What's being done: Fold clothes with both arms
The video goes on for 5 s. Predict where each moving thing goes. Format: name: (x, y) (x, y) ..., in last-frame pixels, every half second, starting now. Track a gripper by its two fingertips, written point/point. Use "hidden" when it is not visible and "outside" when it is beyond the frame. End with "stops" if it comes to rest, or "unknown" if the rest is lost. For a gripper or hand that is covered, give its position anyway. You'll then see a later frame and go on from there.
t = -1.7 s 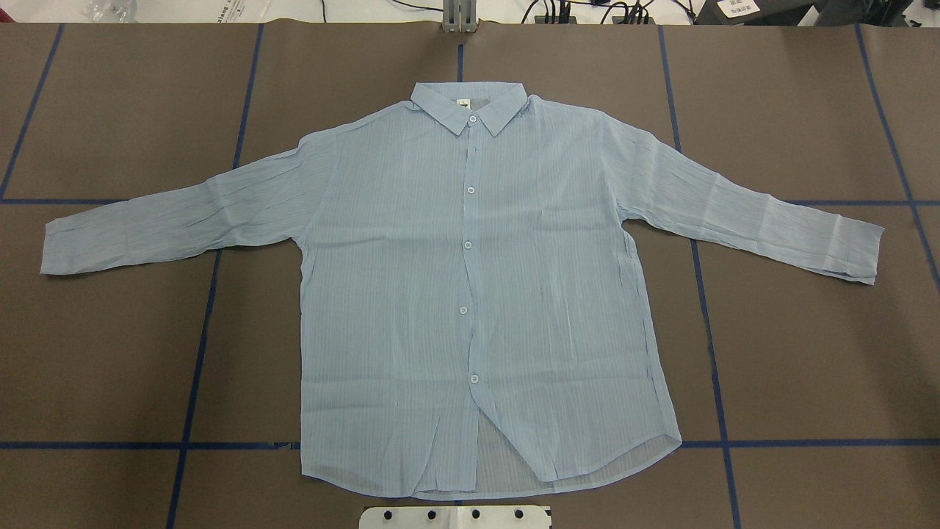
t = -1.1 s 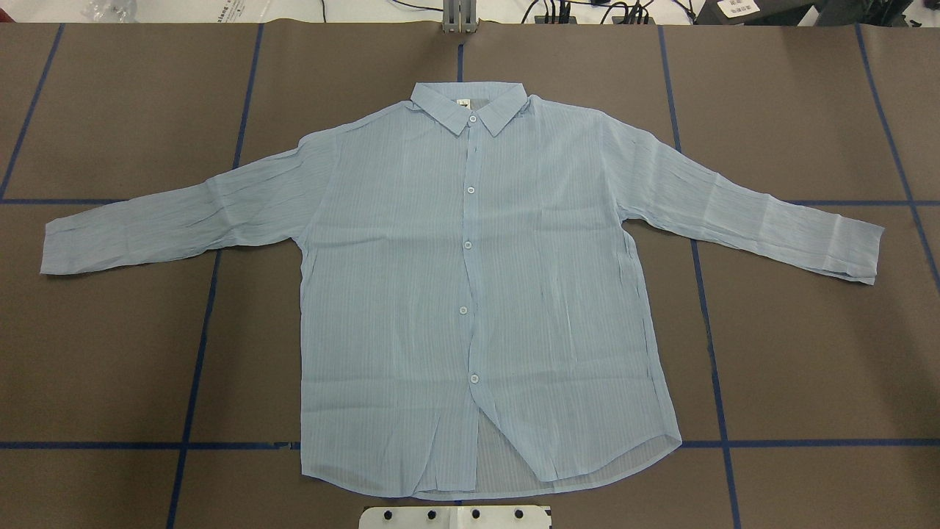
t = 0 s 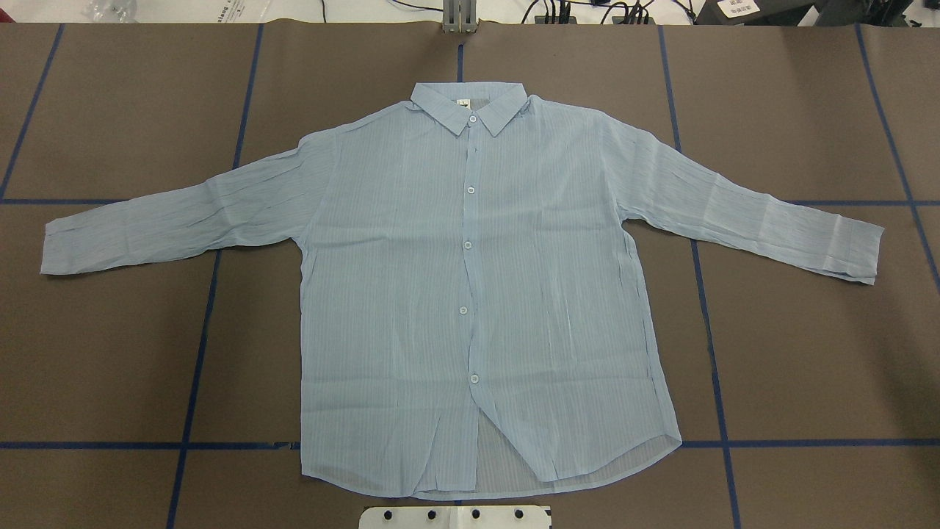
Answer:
light blue shirt: (472, 279) (472, 279) (472, 279) (472, 279) (472, 279) (472, 279) (472, 279) (472, 278) (466, 278) (453, 280) (444, 285)
robot's right gripper: outside outside (876, 215)/(921, 207) (868, 233)/(901, 227) (869, 239)/(896, 233) (870, 236)/(888, 232) (876, 222)/(876, 222) (858, 176)/(858, 176) (802, 116)/(803, 116) (624, 88)/(625, 88) (475, 72)/(476, 72)

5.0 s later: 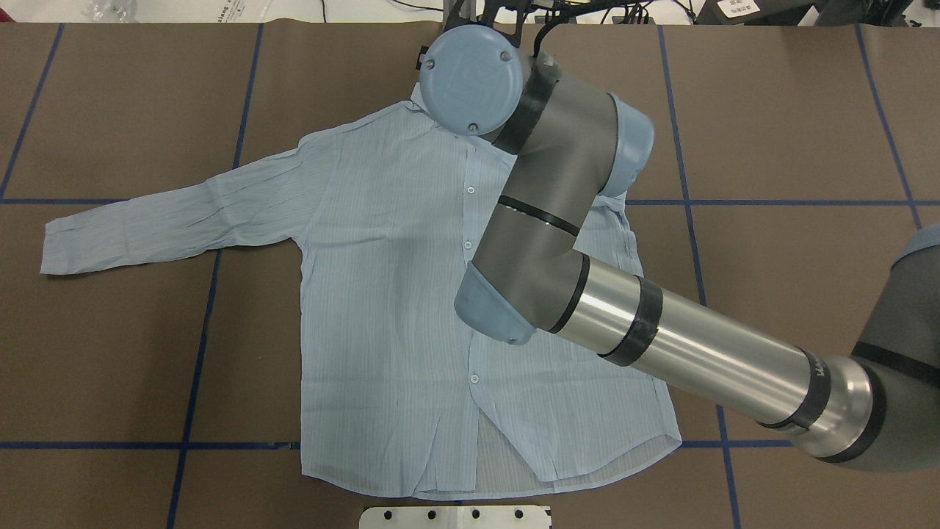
robot's left gripper: outside outside outside outside outside outside/(9, 186) (15, 218)/(61, 230) (25, 247)/(59, 251) (27, 255)/(52, 255) (32, 260)/(58, 261) (41, 266)/(66, 268)
robot's right gripper: (471, 73)/(471, 73) (403, 111)/(403, 112) (349, 116)/(362, 119) (339, 67)/(396, 83) (464, 21)/(530, 31) (713, 30)/(780, 23) (837, 79)/(897, 65) (846, 85)/(906, 71) stops

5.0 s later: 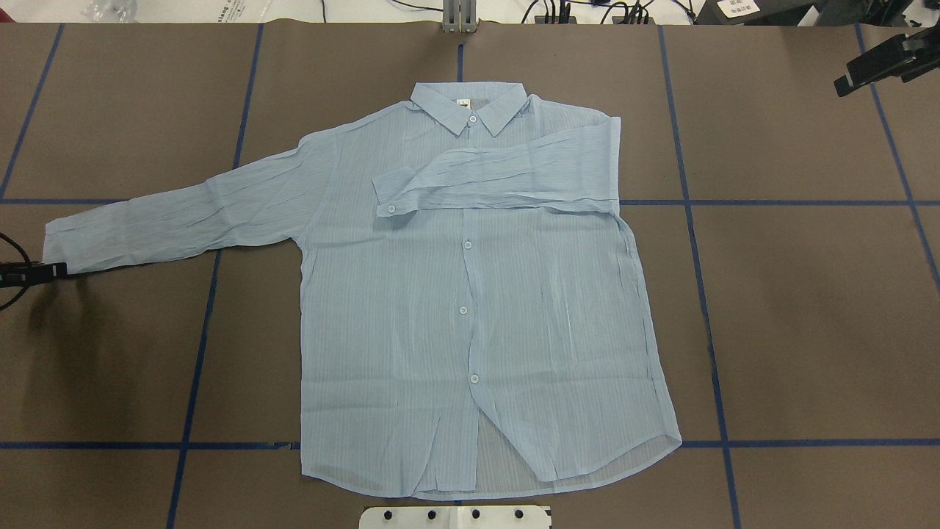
light blue shirt: (444, 285) (444, 285) (444, 285) (444, 285) (446, 285) (455, 285) (466, 288) (472, 291) stops
robot's left gripper: (41, 267)/(66, 268) (42, 269)/(67, 271) (45, 269)/(64, 271) (53, 272)/(53, 272) (75, 259)/(75, 259) (159, 197)/(159, 197) (287, 132)/(287, 132) (421, 117)/(421, 117) (510, 132)/(510, 132) (543, 185)/(544, 186) (544, 209)/(583, 213)

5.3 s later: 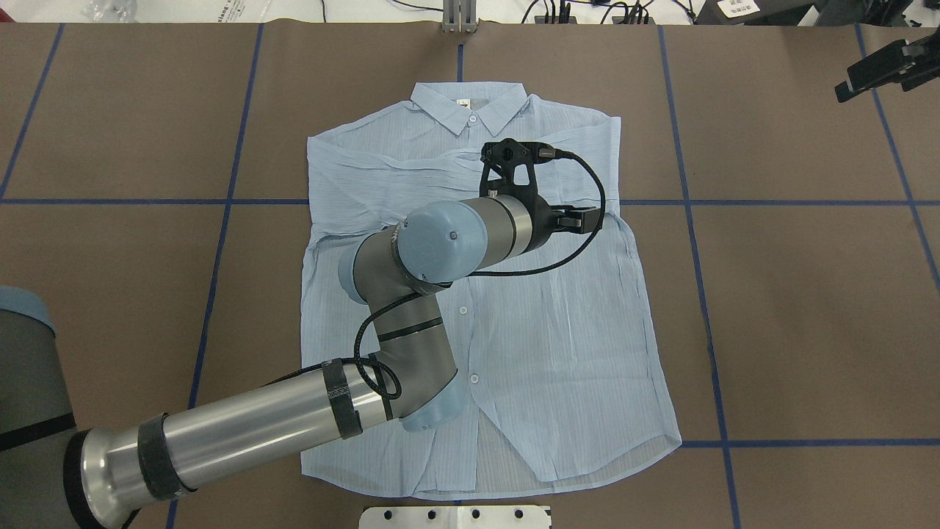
robot's left gripper: (535, 209)/(590, 214) (444, 215)/(497, 226) (339, 256)/(393, 269) (284, 368)/(338, 375) (278, 449)/(330, 452) (299, 465)/(327, 465) (303, 468)/(325, 466) (302, 468)/(324, 466) (306, 468)/(323, 467) (316, 467)/(317, 467) (326, 466)/(327, 466)
robot's right gripper: (832, 93)/(892, 86) (729, 143)/(788, 147) (658, 270)/(719, 277) (659, 346)/(721, 353) (657, 352)/(719, 358) (655, 353)/(717, 359) (654, 352)/(716, 358) (654, 353)/(716, 359) (654, 354)/(716, 360) (652, 361)/(714, 367) (652, 386)/(713, 392)

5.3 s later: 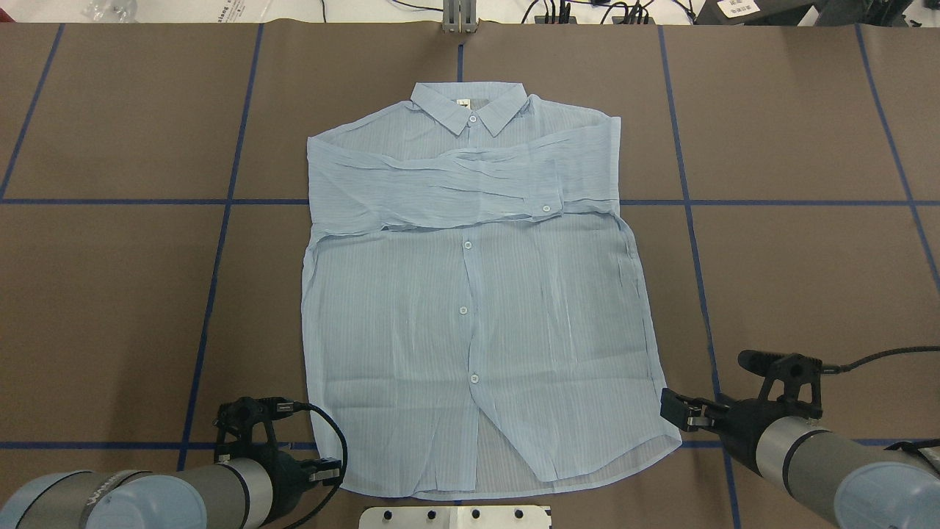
light blue shirt: (477, 295) (477, 295) (477, 295) (477, 295) (477, 295) (477, 295) (478, 300) (476, 325) (467, 308) (460, 262) (460, 245)
robot's left gripper: (330, 465)/(331, 465) (332, 463)/(333, 463) (332, 458)/(332, 458) (331, 457)/(331, 457) (331, 457)/(331, 457) (331, 457)/(332, 457) (332, 461)/(332, 461) (276, 494)/(276, 494) (310, 381)/(310, 381) (317, 250)/(317, 250) (314, 167)/(314, 167)
robot's right gripper: (667, 396)/(722, 401) (678, 406)/(705, 409) (676, 417)/(698, 419) (669, 425)/(691, 426) (670, 431)/(684, 431) (674, 435)/(674, 435) (667, 432)/(668, 432) (693, 427)/(694, 427) (664, 342)/(665, 342) (619, 216)/(619, 216) (608, 138)/(608, 138)

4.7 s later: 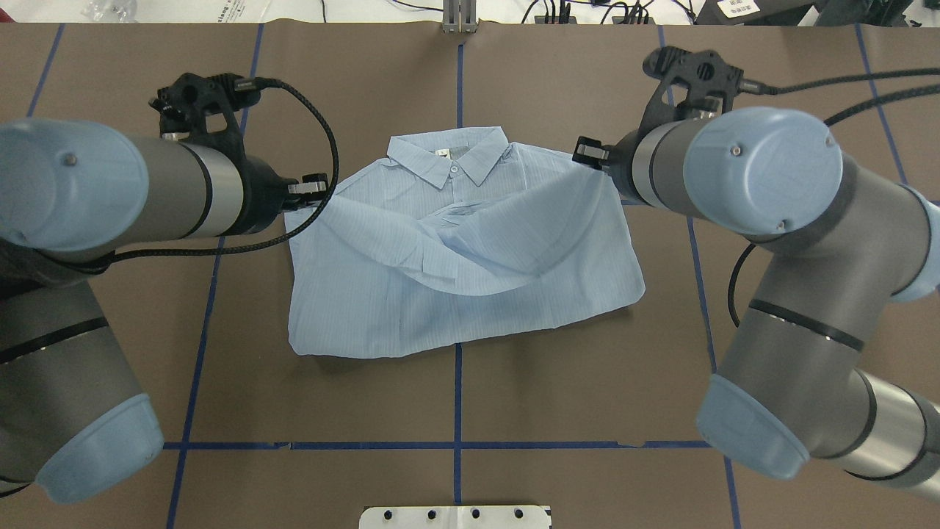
robot's left gripper: (313, 199)/(313, 199) (331, 163)/(331, 163) (321, 156)/(322, 155) (292, 134)/(292, 134) (286, 140)/(286, 140) (281, 147)/(298, 149) (261, 209)/(312, 217) (292, 286)/(340, 291) (295, 298)/(334, 302) (295, 303)/(332, 307) (308, 309)/(328, 312)
robot's right gripper: (610, 162)/(611, 162) (600, 142)/(600, 142) (608, 156)/(609, 157) (619, 151)/(619, 151) (625, 143)/(625, 143) (617, 134)/(635, 137) (595, 133)/(647, 143) stops

